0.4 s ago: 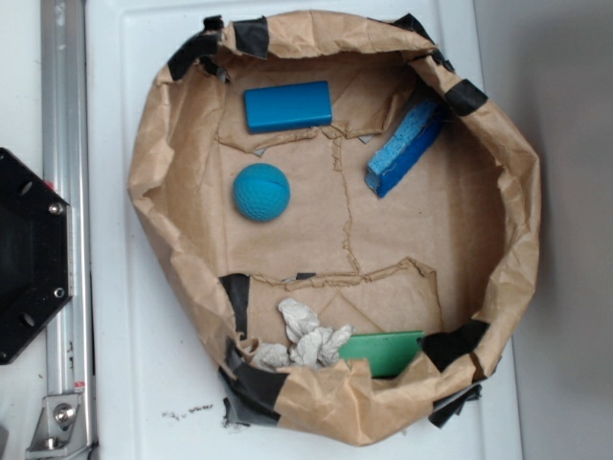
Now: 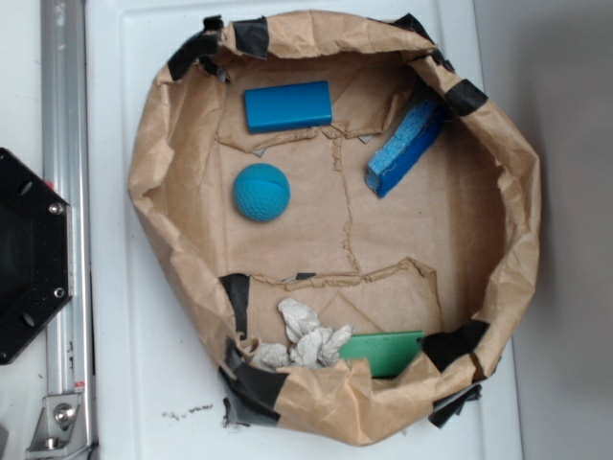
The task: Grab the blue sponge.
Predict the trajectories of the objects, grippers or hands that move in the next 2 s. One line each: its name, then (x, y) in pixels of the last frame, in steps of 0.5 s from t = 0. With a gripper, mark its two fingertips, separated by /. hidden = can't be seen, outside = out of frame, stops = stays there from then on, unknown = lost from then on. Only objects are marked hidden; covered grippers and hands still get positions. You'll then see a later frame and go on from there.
black robot gripper: outside (257, 110)/(235, 192) (359, 110)/(343, 187) (370, 114)/(376, 180) (381, 118)/(408, 173)

